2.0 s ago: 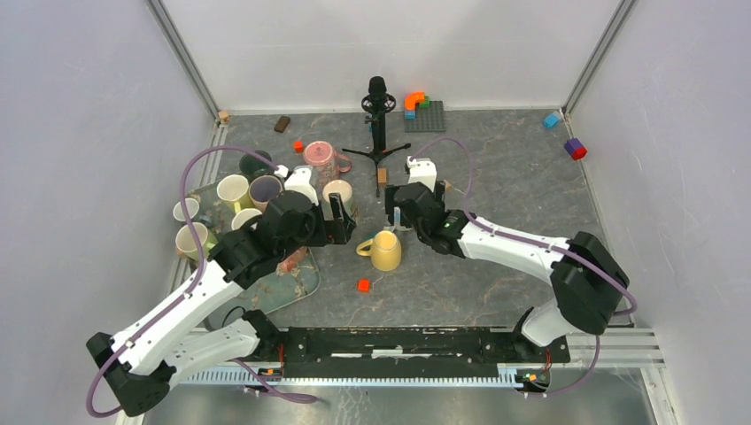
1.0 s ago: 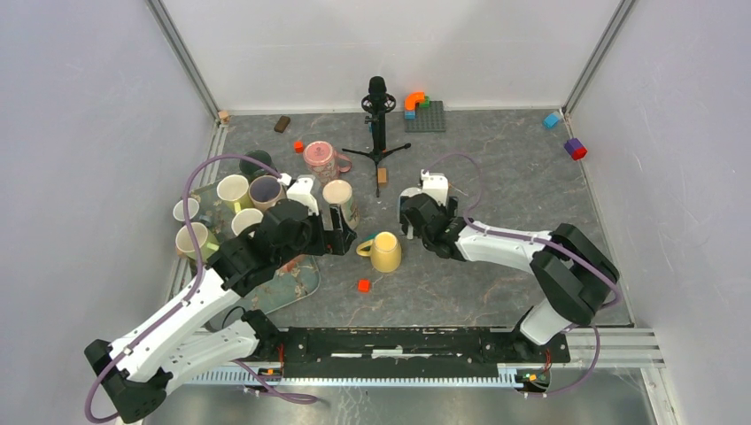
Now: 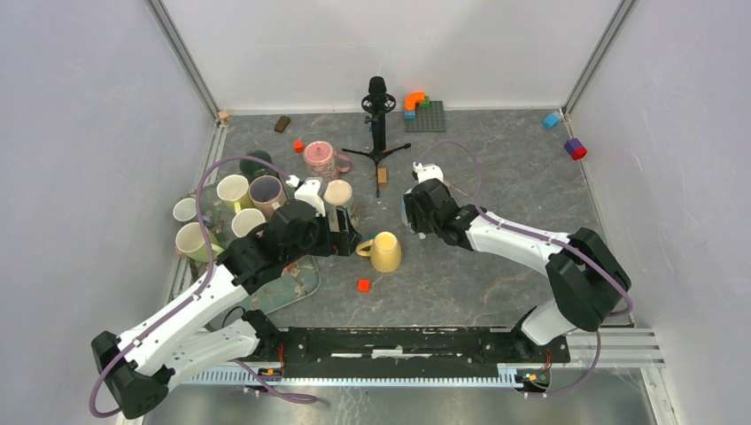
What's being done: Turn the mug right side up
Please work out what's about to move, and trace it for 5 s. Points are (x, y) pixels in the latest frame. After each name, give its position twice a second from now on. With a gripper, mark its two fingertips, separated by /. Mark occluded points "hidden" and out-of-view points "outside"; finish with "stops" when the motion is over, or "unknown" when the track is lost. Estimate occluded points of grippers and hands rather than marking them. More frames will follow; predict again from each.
blue and white mug: (414, 208) (418, 208) (417, 209) (417, 208) (412, 194) (396, 176) (380, 170) (367, 166) (364, 163) (366, 164) (371, 168)
robot's left gripper: (328, 234)/(359, 236) (327, 235)/(358, 237) (328, 236)/(358, 237) (328, 236)/(358, 237) (336, 234)/(365, 234) (361, 224)/(384, 225) (378, 215)/(392, 212) (385, 203)/(388, 201) (386, 199)/(386, 198) (385, 202)/(385, 201) (386, 206)/(386, 205)
robot's right gripper: (413, 221)/(434, 216) (423, 220)/(435, 217) (422, 221)/(430, 219) (424, 220)/(427, 219) (423, 207)/(426, 206) (404, 196)/(407, 194) (389, 191)/(392, 190) (376, 188)/(378, 187) (372, 186)/(373, 185) (373, 191)/(374, 190) (376, 196)/(377, 196)

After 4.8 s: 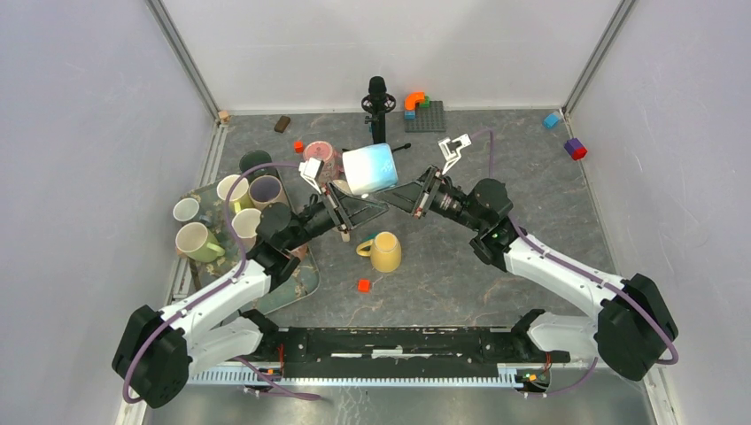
blue and white mug: (370, 168) (374, 167) (372, 168) (370, 167) (367, 170) (365, 174) (357, 179) (338, 180) (305, 184) (255, 202) (225, 225)
robot's left gripper: (386, 205)/(386, 204) (382, 200)/(382, 199) (382, 203)/(383, 201) (381, 203)/(382, 201) (376, 205)/(377, 204) (372, 207)/(374, 206) (365, 211)/(367, 210) (354, 213)/(357, 212) (316, 213)/(320, 211) (266, 232)/(271, 230) (239, 256)/(244, 253)
robot's right gripper: (376, 195)/(377, 194) (378, 193)/(378, 192) (375, 193)/(376, 193) (373, 193)/(374, 193) (370, 197)/(372, 196) (369, 202)/(375, 200) (367, 207)/(379, 202) (372, 213)/(391, 207) (383, 211)/(407, 201) (390, 215)/(415, 201) (397, 216)/(423, 202)

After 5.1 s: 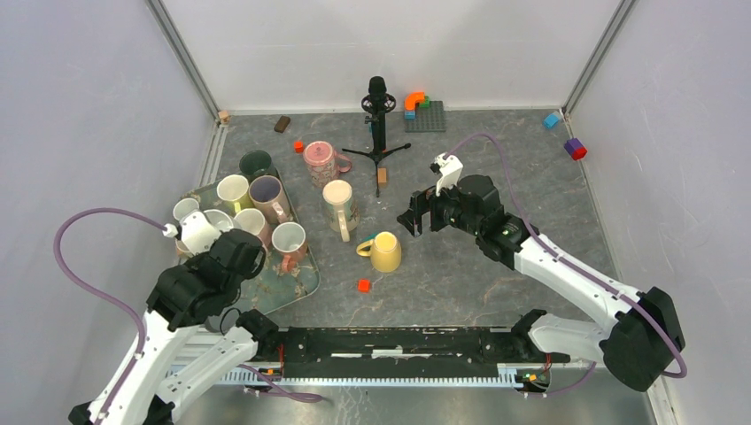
blue and white mug: (221, 230) (228, 243) (238, 256) (241, 258) (243, 261) stops
robot's left gripper: (235, 260)/(240, 256) (242, 272)/(246, 268) (254, 284)/(258, 280) (263, 287)/(267, 283) (265, 287)/(269, 283) (263, 287)/(270, 278) (257, 285)/(278, 259) (250, 270)/(277, 245) (302, 234)/(334, 225) (368, 228)/(395, 235) (375, 237)/(400, 246)
robot's right gripper: (399, 217)/(424, 203) (402, 222)/(427, 206) (402, 222)/(427, 206) (403, 224)/(427, 207) (403, 225)/(427, 209) (403, 226)/(427, 209) (403, 226)/(427, 209) (403, 226)/(427, 209) (409, 224)/(436, 209) (432, 224)/(463, 216) (440, 235)/(471, 228)

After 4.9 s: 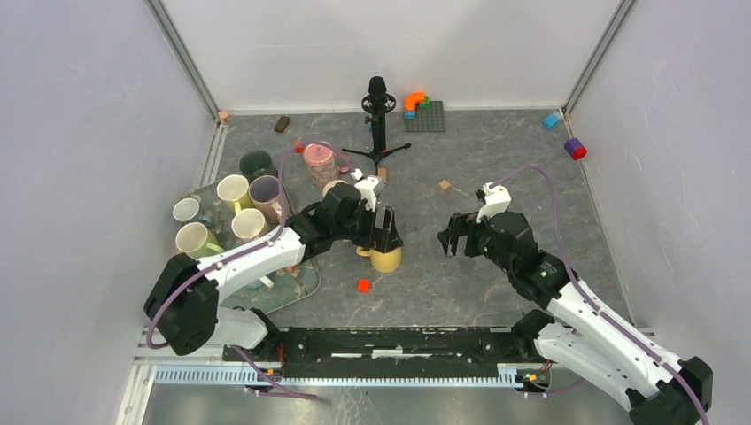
yellow mug: (384, 252) (388, 259) (401, 268) (419, 263) (421, 261) (424, 258) (428, 254) (432, 249) (434, 247) (434, 247) (427, 244)
robot's left gripper: (376, 234)/(401, 243) (373, 245)/(397, 255) (389, 269)/(413, 279) (412, 276)/(437, 282) (410, 266)/(438, 269) (367, 246)/(396, 246) (357, 248)/(386, 248) (355, 249)/(384, 249) (359, 250)/(387, 250) stops
robot's right gripper: (439, 234)/(470, 227) (441, 235)/(472, 228) (443, 239)/(473, 233) (452, 245)/(485, 240) (456, 244)/(489, 240) (430, 262)/(460, 256) (418, 270)/(447, 267) (429, 257)/(447, 255) (436, 261)/(451, 257) (434, 261)/(446, 258) (436, 261)/(440, 260)

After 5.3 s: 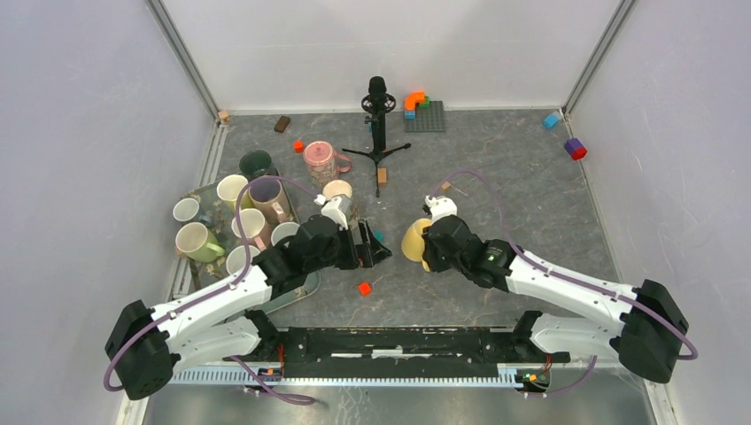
yellow mug: (419, 241) (396, 212) (379, 193) (373, 188) (375, 190) (377, 192) (376, 193) (365, 200) (340, 206) (281, 201) (239, 192)
robot's left gripper: (364, 254)/(389, 252) (375, 246)/(392, 242) (383, 231)/(388, 226) (389, 223)/(388, 221) (388, 221)/(388, 220) (387, 222)/(387, 220) (385, 221)/(384, 220) (373, 227)/(374, 226) (348, 233)/(350, 232) (289, 232)/(293, 230) (246, 220)/(251, 218)
robot's right gripper: (426, 255)/(429, 253) (400, 227)/(403, 226) (385, 211)/(387, 210) (378, 211)/(380, 210) (380, 211)/(381, 211) (381, 214)/(382, 214) (380, 215)/(380, 215) (376, 222)/(385, 218) (381, 222)/(402, 214) (387, 222)/(412, 209) (392, 225)/(417, 210)

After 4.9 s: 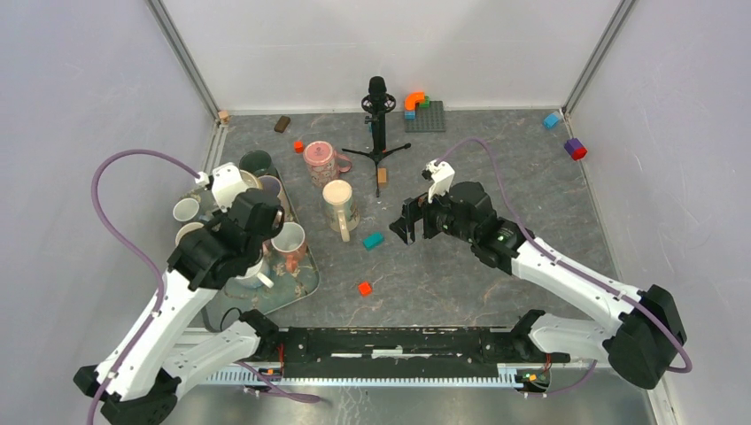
yellow mug: (243, 190) (218, 204) hidden hidden hidden hidden hidden hidden (215, 270) stops
robot's left gripper: (252, 219)/(257, 217) (214, 240)/(219, 236) (211, 269)/(214, 265) (217, 277)/(219, 273) (224, 284)/(226, 280) (229, 291)/(231, 286) (230, 291)/(232, 285) (224, 290)/(229, 277) (220, 284)/(226, 265) (218, 270)/(228, 244) (230, 248)/(251, 220)
robot's right gripper: (391, 225)/(417, 210) (397, 228)/(421, 209) (397, 231)/(421, 210) (397, 232)/(420, 211) stops

